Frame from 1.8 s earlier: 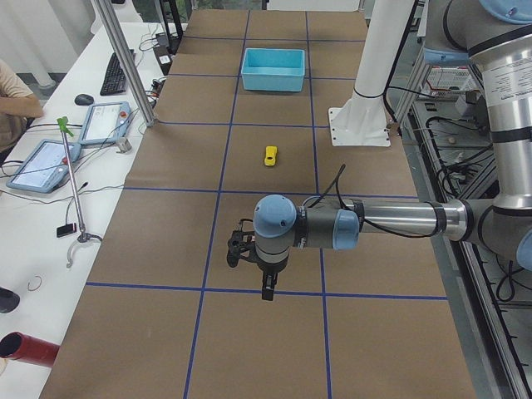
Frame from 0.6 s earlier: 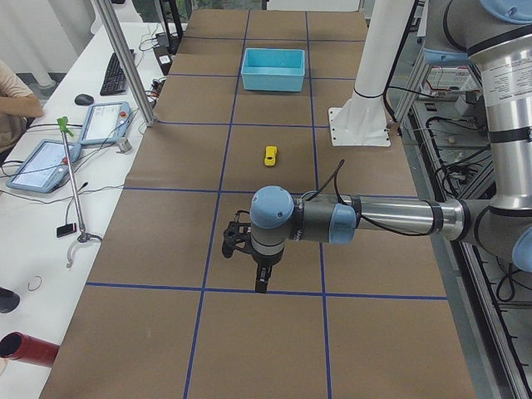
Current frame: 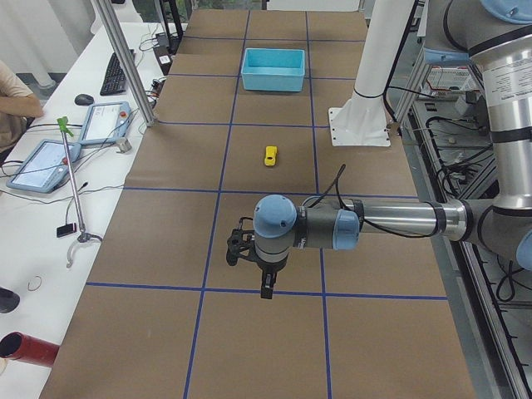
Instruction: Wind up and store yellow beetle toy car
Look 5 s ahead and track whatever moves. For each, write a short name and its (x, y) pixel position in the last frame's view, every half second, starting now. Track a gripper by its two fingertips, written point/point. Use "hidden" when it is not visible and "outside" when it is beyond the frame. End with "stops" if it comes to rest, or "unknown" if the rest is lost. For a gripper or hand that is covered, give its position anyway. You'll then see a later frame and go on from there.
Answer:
robot's left gripper: (267, 292)/(272, 262) (267, 289)/(272, 259) (259, 266)/(269, 239) (261, 213)/(279, 196) (263, 182)/(284, 174) (265, 167)/(286, 164) (265, 159)/(286, 157) (252, 147)/(273, 148) (247, 145)/(267, 147) (261, 145)/(281, 146) (266, 145)/(285, 146)

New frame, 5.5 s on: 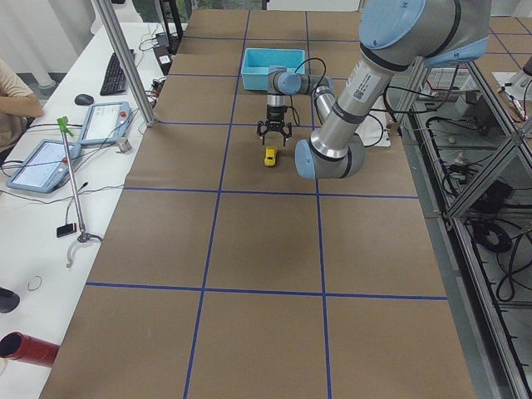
yellow beetle toy car: (270, 155) (270, 156) (270, 156) (270, 157) (269, 157) (267, 155) (265, 151) (266, 157) (268, 164) (269, 170) (269, 178)
robot's left gripper: (264, 146)/(284, 148) (260, 146)/(279, 148) (260, 147)/(278, 150) (260, 150)/(278, 152) (261, 152)/(276, 154) (263, 152)/(274, 153) (260, 147)/(270, 148) (257, 148)/(268, 151) (261, 155)/(273, 158) (265, 166)/(277, 168) (267, 177)/(278, 179)

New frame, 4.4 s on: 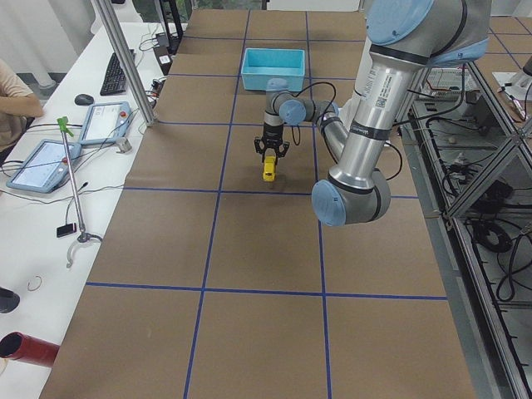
yellow beetle toy car: (269, 169) (269, 176) (269, 184) (270, 191) (271, 196) (273, 202) (275, 206) (277, 210) (278, 214) hidden hidden
robot's left gripper: (264, 164)/(276, 166) (267, 175)/(278, 177) (266, 181)/(277, 183) (265, 186)/(276, 189) (265, 192)/(277, 195) (267, 197)/(279, 199) (270, 199)/(282, 201) (272, 205)/(284, 206) (272, 209)/(284, 211) (266, 212)/(284, 214) (261, 218)/(283, 220)

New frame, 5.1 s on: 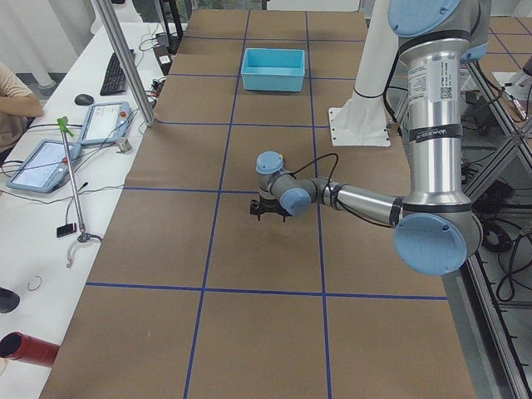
robot's left gripper: (260, 220)/(283, 221) (258, 233)/(282, 232) (266, 261)/(286, 246) (268, 285)/(282, 261) (271, 298)/(274, 269) (271, 296)/(273, 266) (270, 284)/(274, 253) (274, 279)/(277, 249) (276, 282)/(279, 251) (276, 284)/(279, 254) (277, 287)/(279, 256)
robot's right gripper: (269, 5)/outside (268, 5)/outside (268, 5)/outside outside (248, 3)/outside (265, 40)/(254, 34) (280, 75)/(264, 71) (290, 100)/(272, 97) (294, 109)/(276, 106) (293, 120)/(275, 116) (284, 122)/(266, 118)

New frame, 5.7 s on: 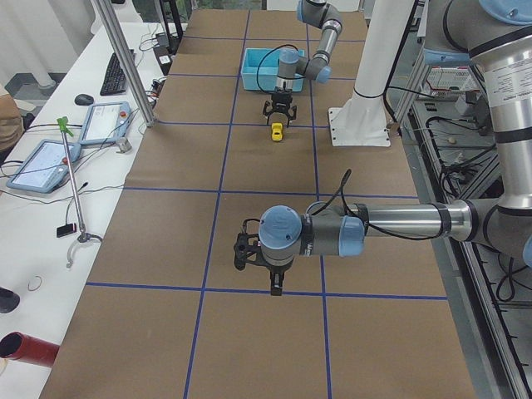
yellow beetle toy car: (277, 131) (277, 131) (277, 131) (276, 126) (276, 120) (273, 108) (262, 69) (260, 48) (265, 57) (270, 66) (274, 72)
robot's right gripper: (287, 129)/(269, 126) (286, 130)/(268, 127) (286, 133)/(268, 129) (286, 134)/(269, 130) (284, 134)/(275, 132) (278, 113)/(269, 112) (262, 70)/(253, 69) (267, 49)/(258, 49) (270, 58)/(262, 57) (275, 73)/(267, 73) (279, 77)/(271, 77)

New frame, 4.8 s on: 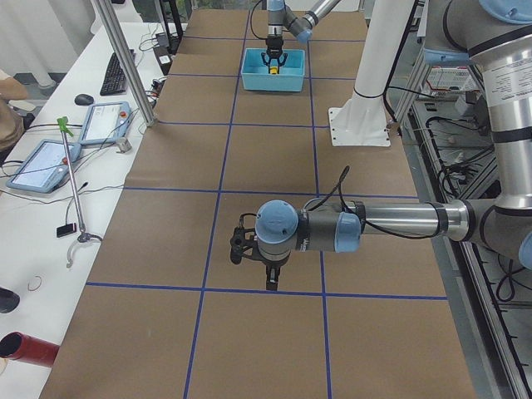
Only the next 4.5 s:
robot's right gripper: (278, 77)/(270, 76) (280, 78)/(272, 78) (285, 71)/(269, 70) (278, 40)/(264, 38) (261, 15)/(256, 11) (265, 9)/(265, 4) (271, 13)/(271, 6) stops

